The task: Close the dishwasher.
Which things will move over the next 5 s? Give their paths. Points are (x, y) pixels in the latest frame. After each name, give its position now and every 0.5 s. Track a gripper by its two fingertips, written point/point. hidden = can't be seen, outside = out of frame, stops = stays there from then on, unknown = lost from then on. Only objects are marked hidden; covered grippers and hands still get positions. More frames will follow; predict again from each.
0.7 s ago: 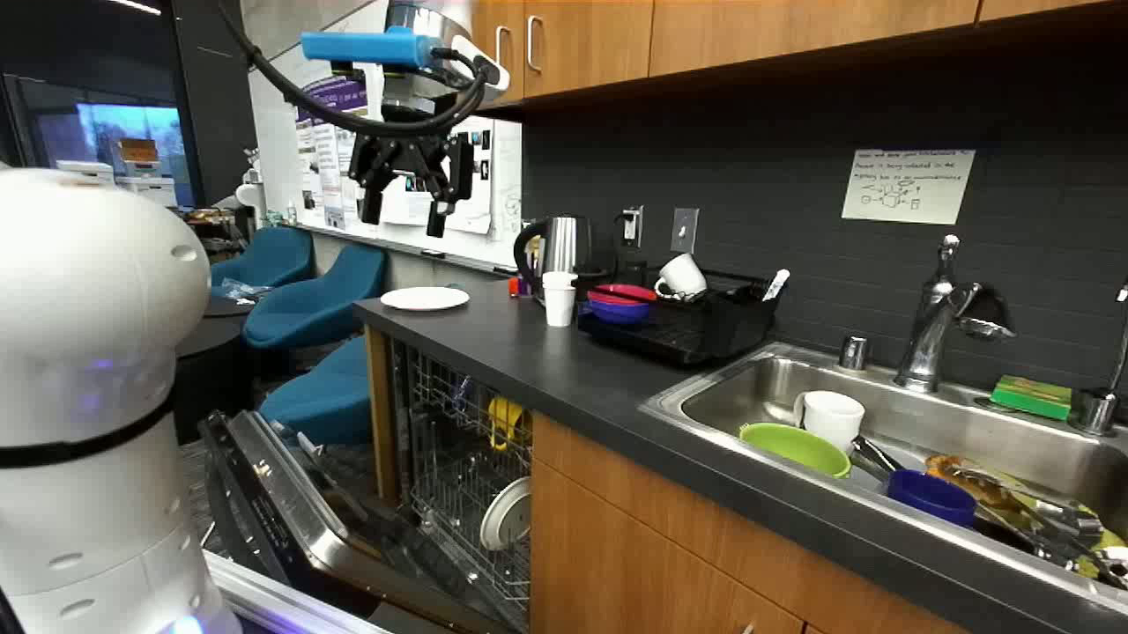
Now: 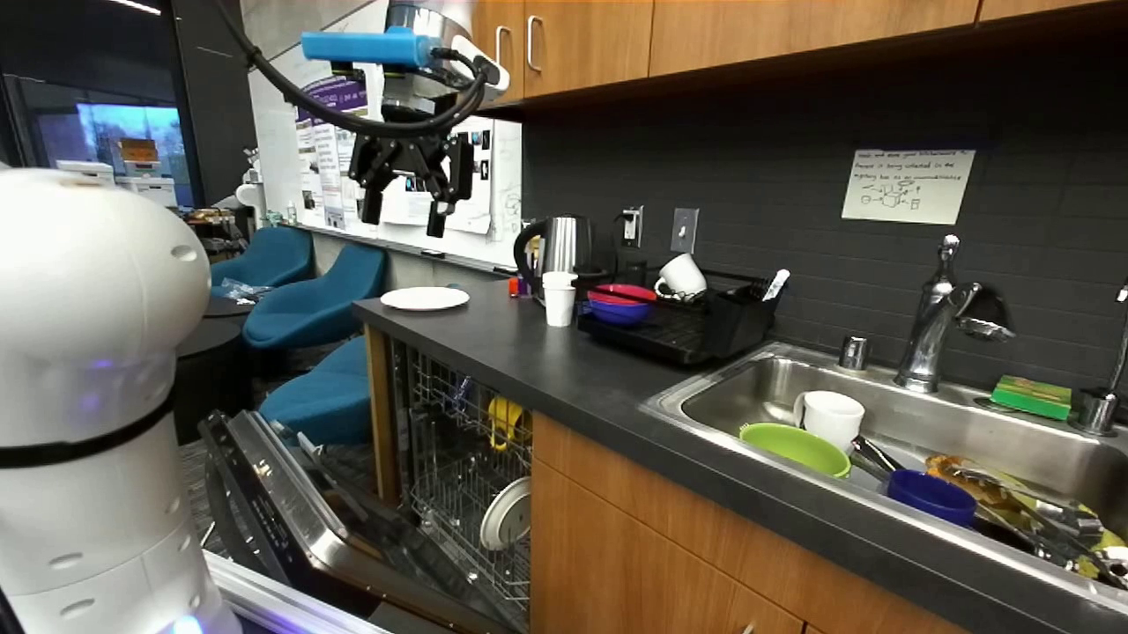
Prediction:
black two-finger robot gripper: (368, 222)/(435, 236) (333, 253)/(403, 270) (280, 287)/(352, 305) (186, 321)/(258, 343) (115, 352)/(187, 378) (72, 396)/(143, 426) (49, 434)/(119, 469) (36, 457)/(104, 495) (29, 480)/(94, 520) (27, 497)/(90, 541) (39, 508)/(102, 554)

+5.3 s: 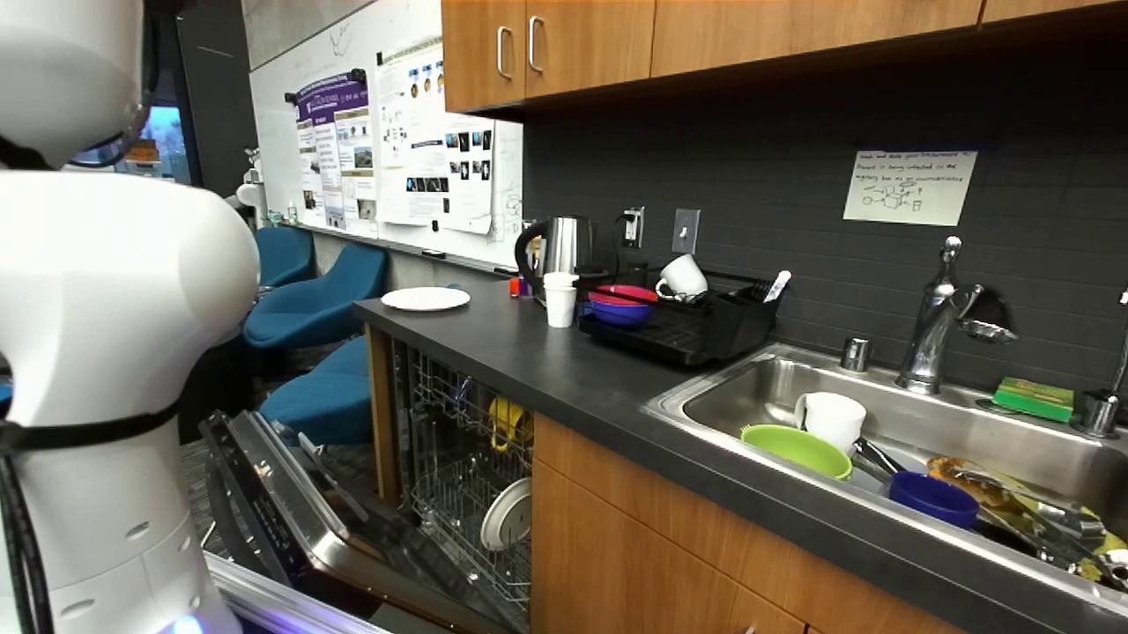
stainless steel dishwasher door: (352, 549) (352, 549) (352, 549) (352, 549) (352, 549) (353, 549) (358, 546) (372, 536) (406, 516) (436, 499) (448, 493)
black two-finger robot gripper: (53, 516)/(116, 562) (81, 521)/(141, 570) (113, 520)/(171, 571) (147, 513)/(202, 565) (187, 494)/(238, 548) (225, 475)/(274, 528) (241, 465)/(290, 517) (262, 451)/(313, 497) (302, 425)/(360, 452) (340, 402)/(400, 406) (361, 389)/(418, 364)

